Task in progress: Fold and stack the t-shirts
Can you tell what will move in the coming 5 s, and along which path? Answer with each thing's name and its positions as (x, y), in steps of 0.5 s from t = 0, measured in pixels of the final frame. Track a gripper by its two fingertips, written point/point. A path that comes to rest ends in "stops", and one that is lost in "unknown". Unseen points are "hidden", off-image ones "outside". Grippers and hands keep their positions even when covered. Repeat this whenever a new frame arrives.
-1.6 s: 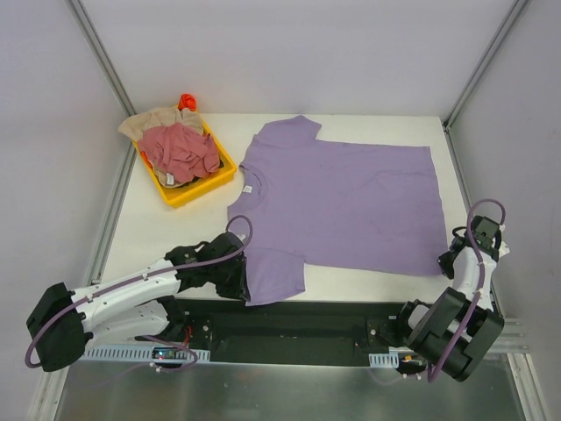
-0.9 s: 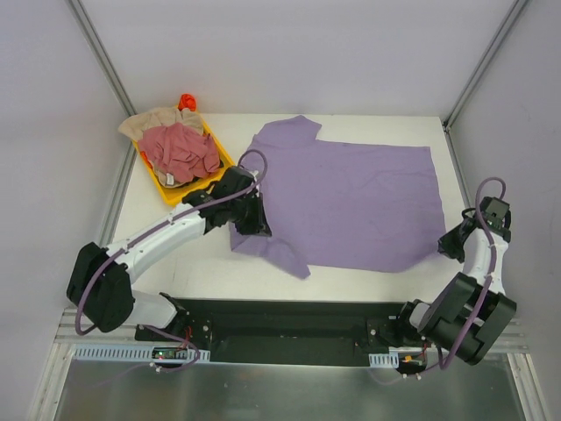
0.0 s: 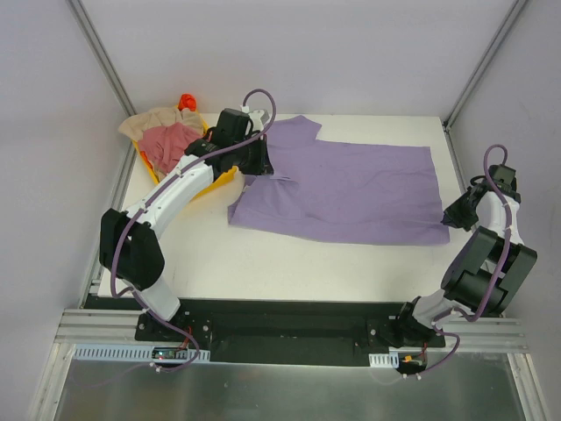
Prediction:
purple t-shirt: (338, 186) (338, 184) (338, 183) (338, 184) (337, 189) (335, 219) (335, 225) stops
robot's left gripper: (272, 170)/(273, 170) (270, 157)/(271, 157) (251, 142)/(278, 144) (263, 179)/(289, 180) (250, 216)/(277, 214) (235, 265)/(263, 262) (228, 249)/(257, 246) (239, 260)/(266, 259) stops
robot's right gripper: (444, 222)/(444, 222) (449, 214)/(449, 214) (449, 202)/(466, 220) (390, 200)/(414, 215) (385, 217)/(407, 234) (391, 248)/(412, 269) (333, 230)/(360, 230) (269, 214)/(291, 206) (276, 220)/(287, 215) (282, 218)/(282, 218) (279, 216)/(285, 214)

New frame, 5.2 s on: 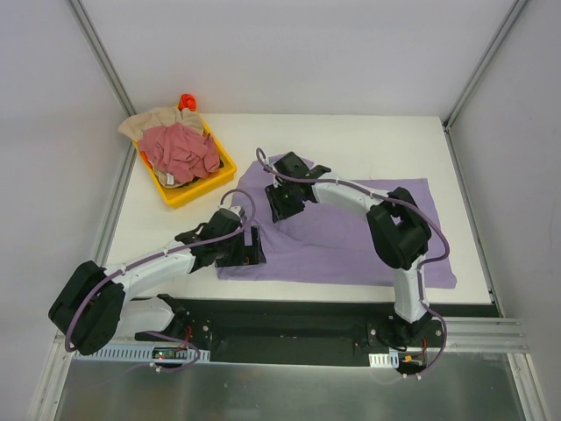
robot's left gripper: (238, 263)/(265, 261) (238, 263)/(265, 261) (237, 263)/(265, 261) (237, 264)/(264, 261) (237, 265)/(264, 263) (232, 258)/(261, 256) (258, 156)/(287, 153) (273, 150)/(298, 156) (278, 153)/(296, 157) (284, 157)/(289, 158) (287, 158)/(287, 158)
robot's right gripper: (275, 221)/(284, 217) (279, 225)/(283, 224) (290, 218)/(290, 218) (301, 214)/(301, 214) (295, 211)/(321, 201) (354, 211)/(385, 214) (383, 200)/(412, 211) (379, 201)/(405, 212) (375, 206)/(401, 217) (378, 209)/(404, 221) (403, 184)/(428, 199)

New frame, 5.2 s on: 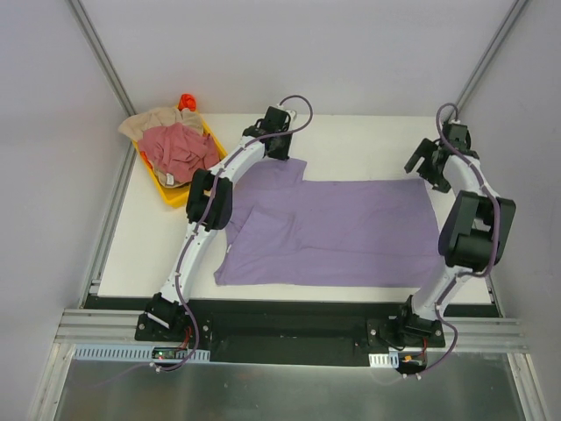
purple t-shirt: (333, 227) (333, 227) (333, 227) (333, 227) (333, 228) (332, 229) (333, 233) (334, 239) (335, 244) (335, 247) (334, 249)
robot's left gripper: (287, 158)/(288, 158) (287, 158)/(288, 158) (287, 158)/(288, 158) (287, 158)/(288, 158) (287, 159)/(288, 159) (287, 162)/(288, 162) (284, 177)/(285, 177) (271, 190)/(272, 190) (265, 202)/(266, 202) (259, 211)/(260, 211) (255, 231)/(258, 232)
robot's right gripper: (409, 172)/(434, 187) (410, 166)/(435, 176) (413, 177)/(430, 183) (417, 180)/(426, 183) (421, 182)/(421, 182) (418, 184)/(418, 184) (420, 188)/(420, 188) (424, 194)/(424, 194) (428, 198)/(428, 198) (431, 201)/(431, 201) (427, 216)/(433, 218)

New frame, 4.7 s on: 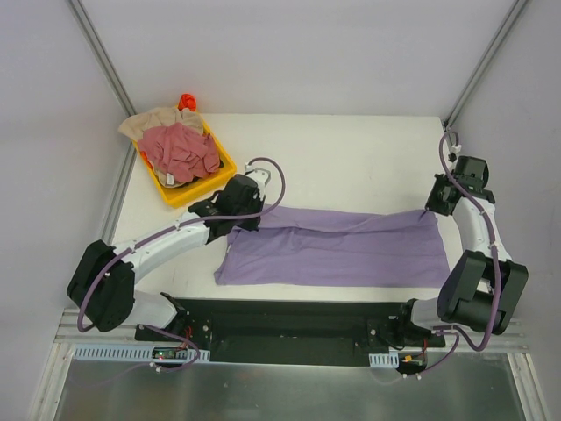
robot's left gripper: (259, 219)/(260, 219) (246, 233)/(268, 240) (257, 214)/(285, 220) (261, 240)/(287, 245) (260, 264)/(284, 273) (267, 228)/(296, 236) (277, 235)/(304, 241) (286, 259)/(311, 269) (282, 241)/(309, 253) (275, 231)/(303, 235) (259, 255)/(286, 259)
robot's right gripper: (429, 207)/(429, 207) (433, 218)/(459, 229) (384, 215)/(407, 228) (381, 228)/(403, 243) (384, 229)/(406, 245) stops

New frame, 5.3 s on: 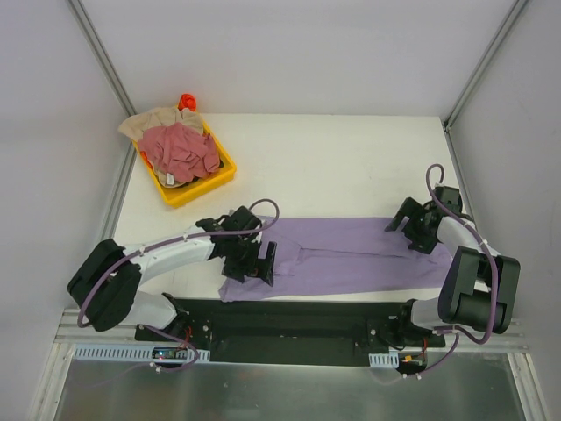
purple t-shirt: (335, 256) (335, 256) (334, 254) (345, 231) (349, 222) (348, 220) (322, 233) (321, 233) (320, 233) (308, 203) (306, 199)
robot's left gripper: (245, 280)/(273, 283) (251, 264)/(280, 268) (258, 240)/(287, 235) (291, 175)/(314, 167) (296, 186)/(323, 185) (286, 189)/(311, 181) (297, 158)/(317, 149) (275, 157)/(299, 152) (230, 240)/(257, 234) (229, 237)/(256, 232) (254, 258)/(279, 259)
robot's right gripper: (388, 229)/(410, 246) (389, 229)/(411, 246) (386, 222)/(409, 236) (375, 226)/(398, 239) (375, 225)/(398, 239) (368, 233)/(391, 246) (304, 285)/(329, 280) (303, 227)/(331, 220) (300, 232)/(327, 227) (285, 185)/(311, 187) (296, 211)/(324, 206)

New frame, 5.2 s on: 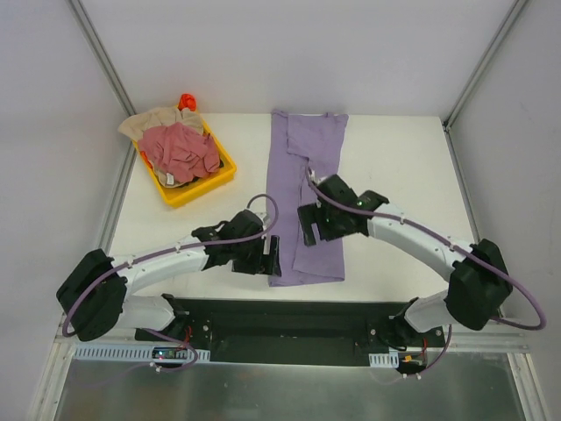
robot's left gripper: (257, 271)/(281, 273) (263, 280)/(276, 280) (268, 281)/(269, 281) stops
robot's right gripper: (306, 242)/(333, 234) (315, 266)/(342, 258) (325, 269)/(353, 263) (343, 273)/(370, 270) (317, 271)/(336, 265) (323, 270)/(327, 269) (335, 271)/(337, 270) (334, 275)/(340, 274) (325, 275)/(333, 271) (329, 272)/(337, 268) (337, 271)/(340, 270)

